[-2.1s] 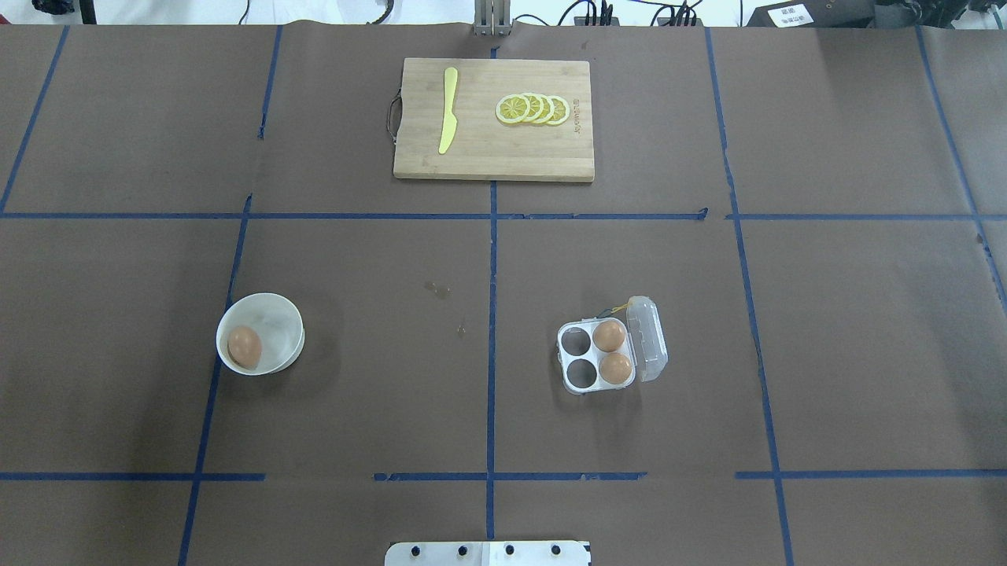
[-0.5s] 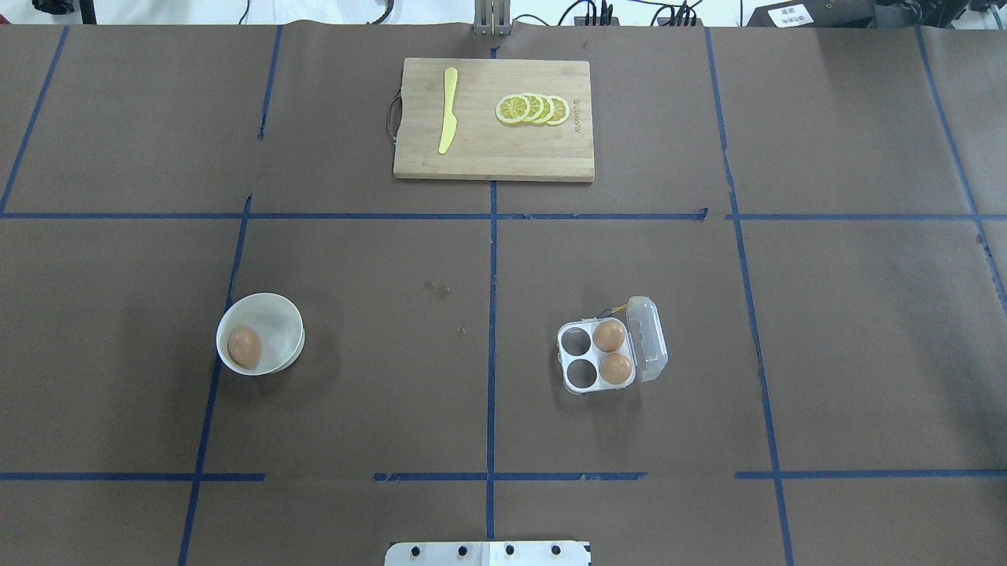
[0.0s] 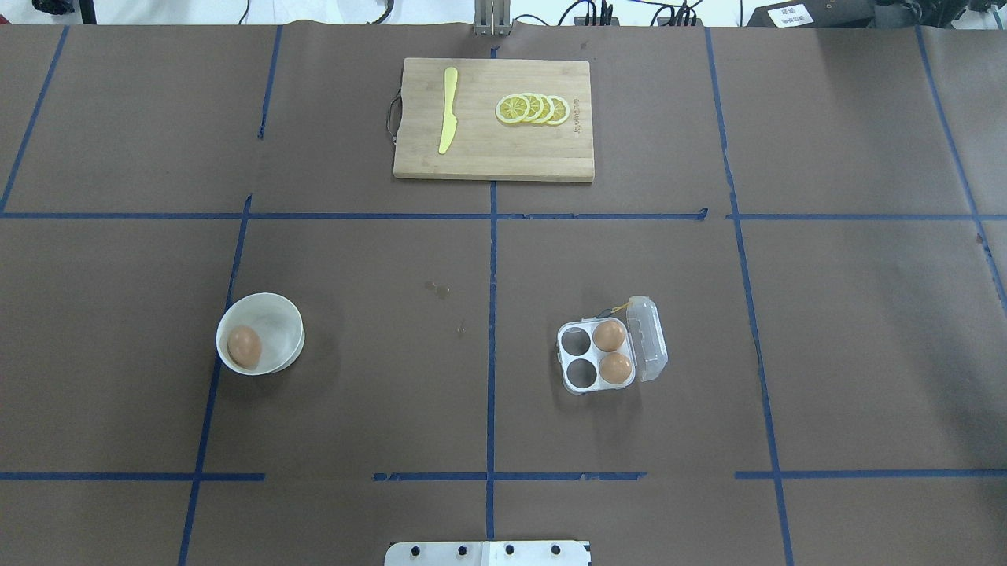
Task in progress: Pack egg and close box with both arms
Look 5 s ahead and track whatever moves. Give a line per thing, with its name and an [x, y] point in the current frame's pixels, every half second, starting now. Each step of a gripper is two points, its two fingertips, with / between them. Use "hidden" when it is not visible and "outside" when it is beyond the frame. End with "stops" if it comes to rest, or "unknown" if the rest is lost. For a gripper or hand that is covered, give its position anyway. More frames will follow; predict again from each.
robot's left gripper: outside [9, 104]/[39, 156] [127, 162]/[148, 216] [215, 218]/[230, 275] [233, 259]/[248, 307] [231, 273]/[247, 319] [237, 292]/[252, 329] [243, 304]/[258, 340] [247, 313]/[261, 348] [249, 323]/[263, 358] [244, 326]/[260, 361]

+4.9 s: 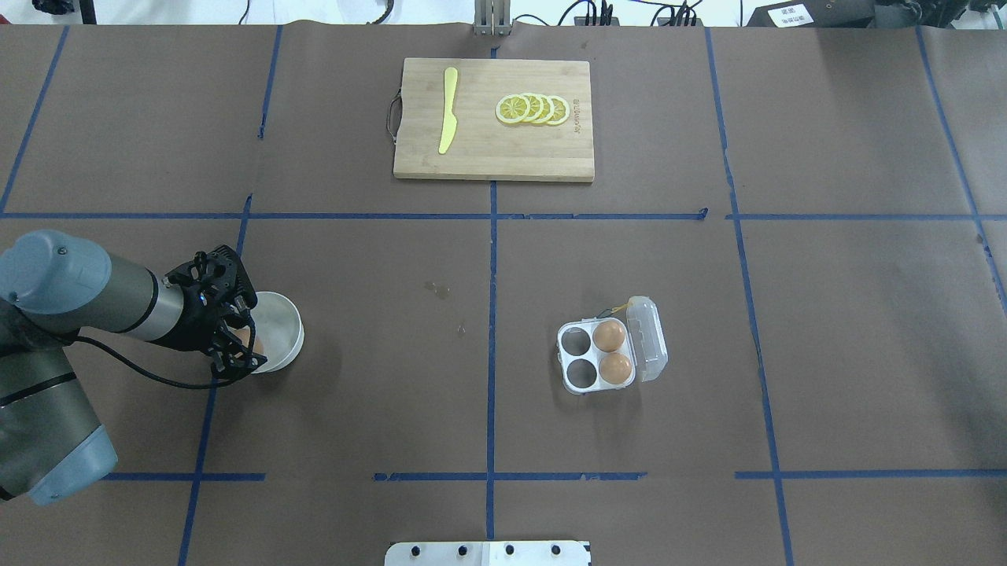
brown egg: [244, 343] [240, 337] [240, 336] [248, 332] [288, 325] [395, 297] [480, 322] [558, 363] [576, 372] [581, 365] [581, 354]
robot's left gripper: [245, 326]/[261, 362] [242, 326]/[257, 361] [244, 326]/[259, 360] [250, 318]/[264, 353] [284, 315]/[300, 348] [390, 289]/[420, 305] [467, 305]/[498, 308] [545, 361]/[576, 356] [561, 370]/[591, 362] [559, 355]/[589, 345] [561, 347]/[591, 335]

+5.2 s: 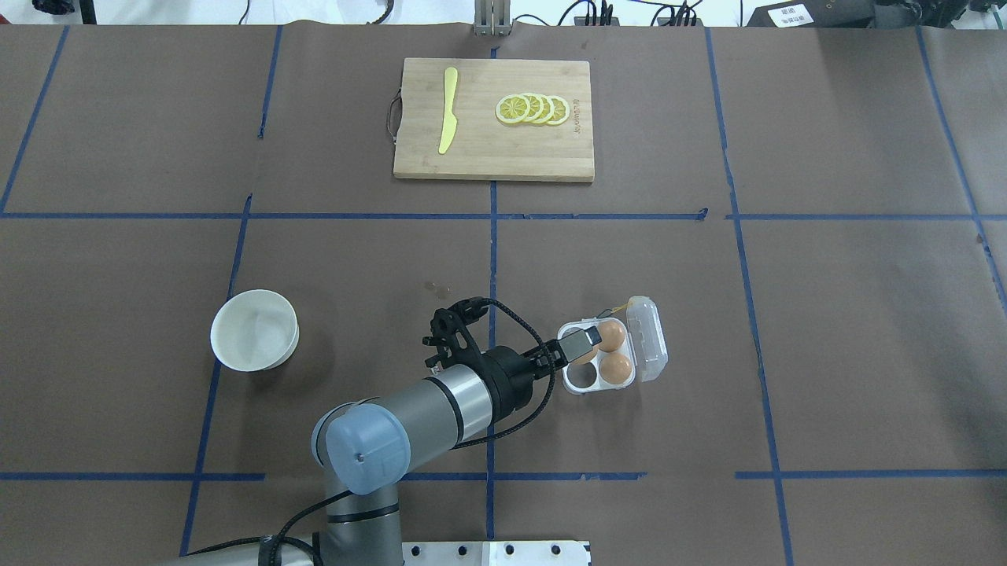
brown egg: [581, 349] [578, 357] [584, 363] [585, 367] stops
robot's left gripper: [565, 348]/[594, 336] [562, 353]/[592, 342] [568, 358]/[599, 348] [570, 358]/[601, 350] [570, 358]/[605, 349] [569, 359]/[608, 350] [550, 335]/[601, 329] [462, 286]/[518, 289] [304, 164]/[364, 187] [83, 123]/[144, 150] outside

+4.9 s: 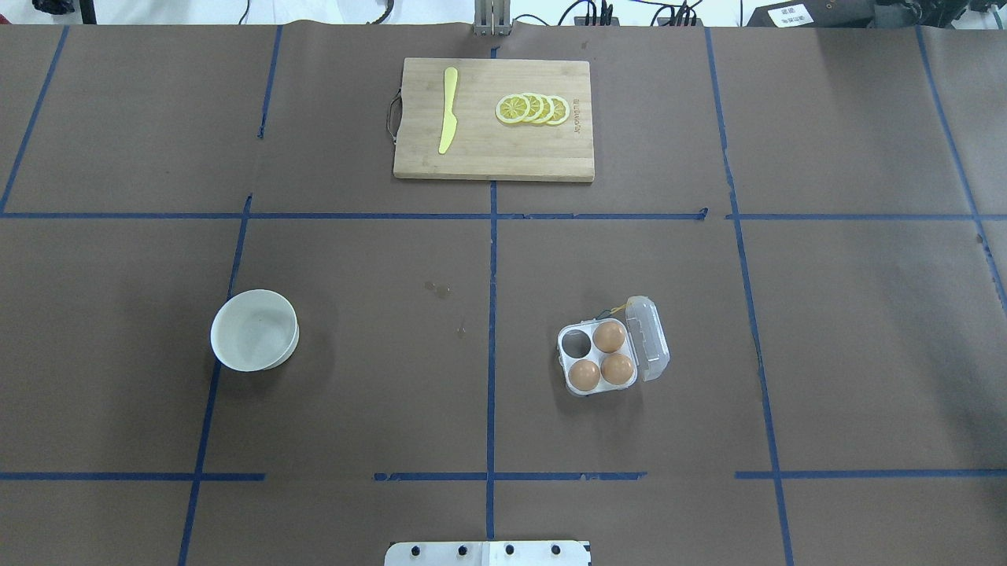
robot's right gripper: outside outside [976, 231]/outside [871, 260]/[929, 252] [757, 295]/[811, 287] [618, 312]/[675, 310] [585, 316]/[644, 317] [625, 294]/[685, 297] [743, 268]/[804, 262] [919, 247]/[979, 228] outside

